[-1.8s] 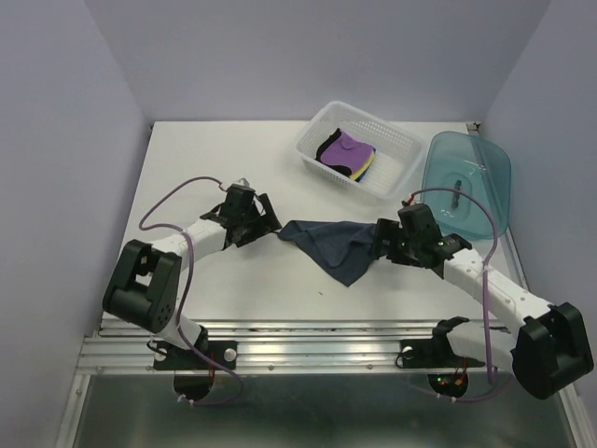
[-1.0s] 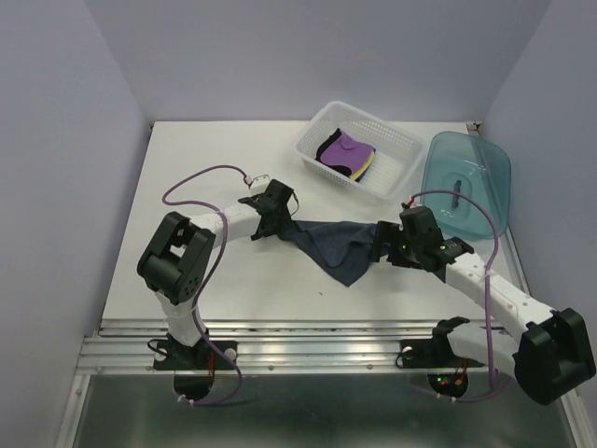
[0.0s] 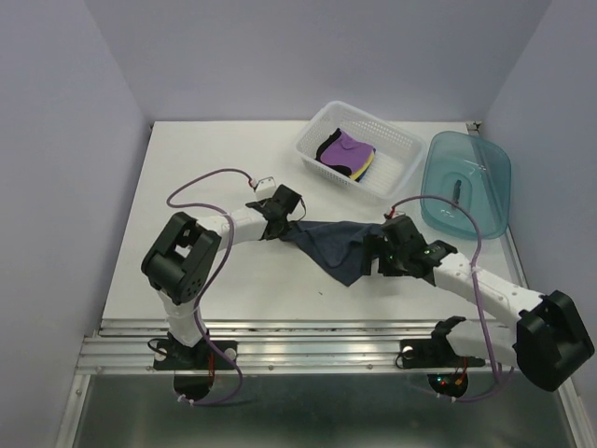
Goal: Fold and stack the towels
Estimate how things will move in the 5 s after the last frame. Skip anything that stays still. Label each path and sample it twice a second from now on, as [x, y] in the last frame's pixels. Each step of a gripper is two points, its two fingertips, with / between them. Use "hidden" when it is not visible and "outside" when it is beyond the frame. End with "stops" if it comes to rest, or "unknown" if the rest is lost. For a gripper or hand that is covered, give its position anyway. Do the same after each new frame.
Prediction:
dark blue towel: [336, 246] [336, 246] [336, 246] [323, 246] [306, 253] [297, 245] [281, 199] [278, 196] [283, 236] [286, 244] [287, 243]
robot's left gripper: [278, 232]/[278, 232] [274, 242]/[274, 242] [273, 246]/[273, 246] [273, 246]/[273, 246] [254, 210]/[254, 210] [233, 208]/[233, 208] [214, 165]/[214, 165] [212, 178]/[212, 178] [224, 189]/[224, 189] [228, 195]/[228, 195] [231, 206]/[231, 206]
robot's right gripper: [362, 269]/[392, 269] [344, 280]/[373, 274] [347, 282]/[361, 279] [353, 275]/[353, 275] [339, 244]/[339, 244] [342, 216]/[342, 216] [326, 158]/[326, 158] [344, 192]/[344, 192] [336, 203]/[336, 203] [329, 194]/[329, 194] [330, 202]/[330, 202]

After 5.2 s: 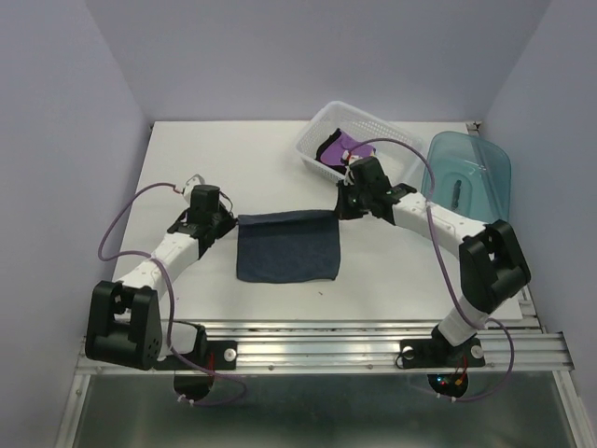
dark blue towel: [287, 246] [287, 254] [287, 256] [287, 257] [287, 257] [287, 257] [288, 256] [290, 256] [297, 257] [284, 258] [279, 259]
robot's left gripper: [233, 221]/[233, 221] [230, 240]/[230, 240] [227, 252]/[227, 252] [228, 262]/[228, 262] [219, 275]/[240, 255] [227, 261]/[244, 248] [242, 249]/[245, 247] [247, 249]/[248, 249] [255, 253]/[255, 252] stops
robot's right gripper: [333, 215]/[333, 215] [336, 241]/[336, 241] [336, 253]/[336, 253] [335, 266]/[336, 266] [330, 269]/[345, 267] [334, 265]/[348, 264] [333, 262]/[339, 263] [341, 260]/[341, 260] [339, 249]/[339, 249] [299, 249]/[299, 249] [273, 260]/[273, 260]

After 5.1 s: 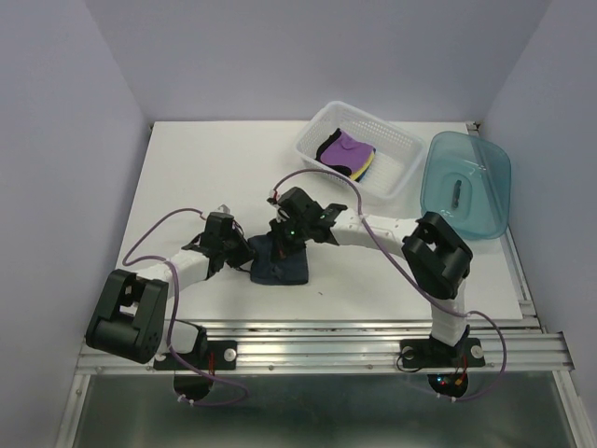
robot's left gripper: [256, 255]/[257, 254] [257, 255]/[257, 254] [257, 255]/[257, 255] [249, 259]/[254, 256] [241, 261]/[255, 252] [248, 245]/[264, 236] [262, 250]/[269, 246] [253, 249]/[266, 243] [230, 247]/[255, 233] stops
robot's right gripper: [271, 261]/[271, 261] [260, 260]/[260, 260] [257, 264]/[257, 264] [252, 268]/[265, 265] [248, 252]/[269, 242] [276, 250]/[301, 240] [282, 236]/[303, 217] [267, 240]/[283, 218] [260, 248]/[274, 229] [281, 268]/[300, 254] [283, 252]/[306, 241]

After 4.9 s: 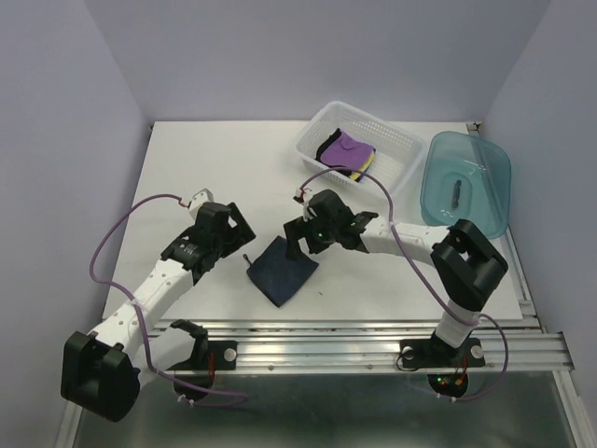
dark blue towel: [282, 270] [282, 269] [284, 266] [292, 254] [309, 207] [321, 160] [326, 159] [334, 152] stops
robot's left gripper: [225, 247]/[251, 231] [225, 246]/[251, 230] [225, 246]/[251, 230] [223, 245]/[249, 229] [215, 239]/[241, 221] [211, 229]/[237, 212] [212, 224]/[238, 208] [215, 215]/[241, 199] [218, 215]/[243, 201] stops
robot's right gripper: [285, 257]/[308, 245] [285, 262]/[305, 248] [293, 258]/[298, 254] [302, 240]/[303, 238] [317, 183]/[318, 181] [329, 139]/[330, 137] [338, 146]/[339, 145] [344, 141]/[345, 140] [342, 150]/[354, 136] [338, 143]/[357, 127] [340, 161]/[348, 153]

